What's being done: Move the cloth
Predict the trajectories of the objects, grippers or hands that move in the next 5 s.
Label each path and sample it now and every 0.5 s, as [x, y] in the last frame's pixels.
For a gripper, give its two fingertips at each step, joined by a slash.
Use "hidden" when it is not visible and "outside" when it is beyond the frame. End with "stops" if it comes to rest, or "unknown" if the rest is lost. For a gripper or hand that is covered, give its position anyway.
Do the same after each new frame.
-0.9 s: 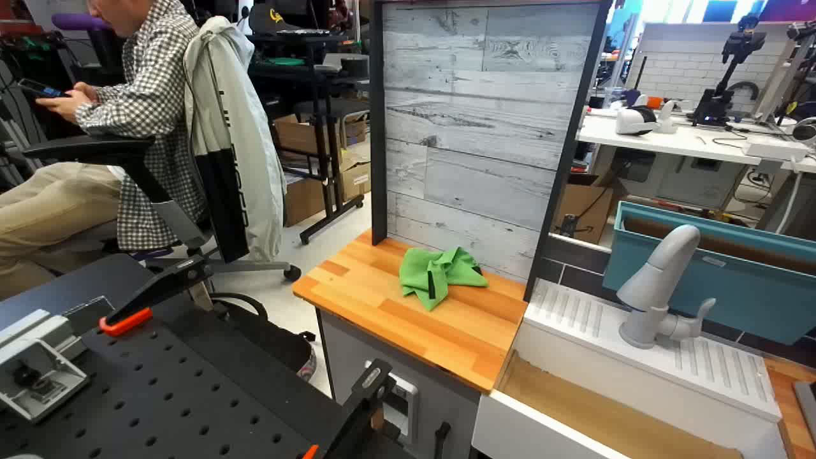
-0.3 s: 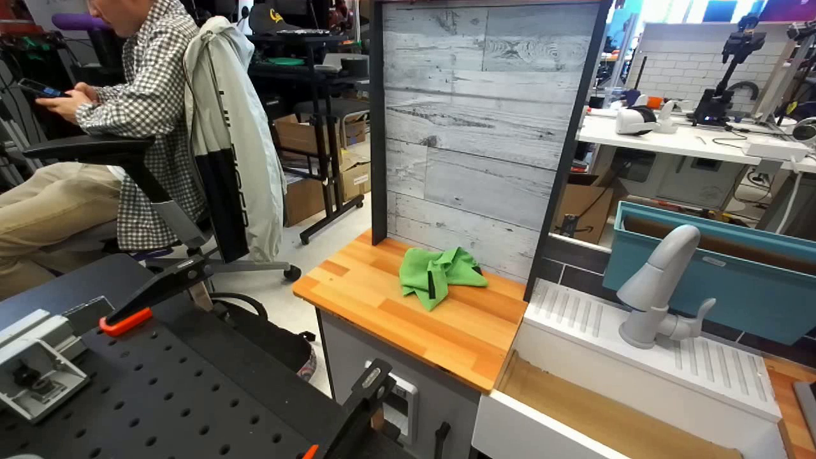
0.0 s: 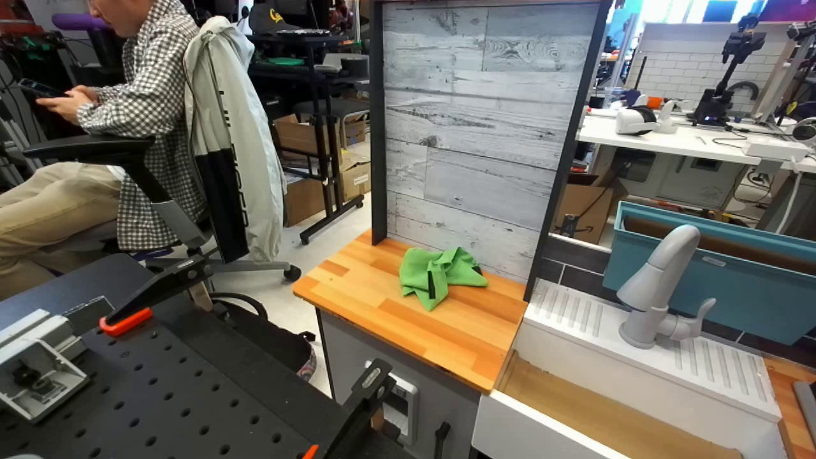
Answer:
green cloth: [437, 273] [437, 273] [437, 273] [437, 273] [437, 273] [437, 273] [437, 273] [437, 274] [437, 275] [434, 274] [421, 268]
gripper: outside outside [370, 58]/[317, 48] [412, 159]/[365, 142] [437, 210]/[396, 191] [446, 258]/[409, 236] [443, 291]/[408, 268] [443, 300]/[409, 278] [442, 302]/[408, 281] [440, 301]/[405, 284] [425, 293]/[388, 281]

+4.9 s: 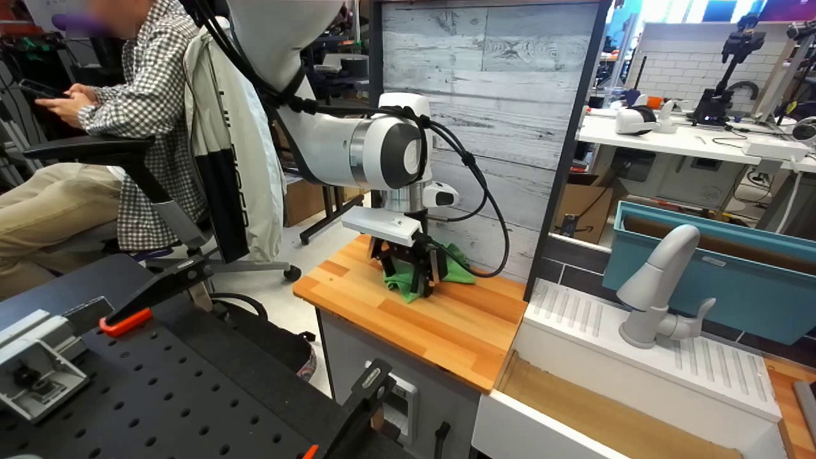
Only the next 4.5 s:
green cloth: [423, 269] [409, 265] [400, 264] [397, 269] [405, 275] [432, 286] [457, 294] [468, 296] stops
gripper: [427, 294]/[391, 281] [415, 289]/[378, 281] [409, 286]/[370, 283] [403, 288]/[364, 286] [412, 302]/[372, 295] [442, 309]/[402, 293] [472, 323]/[432, 300] [479, 330]/[439, 304] [455, 305]/[414, 281] [447, 273]/[401, 250]

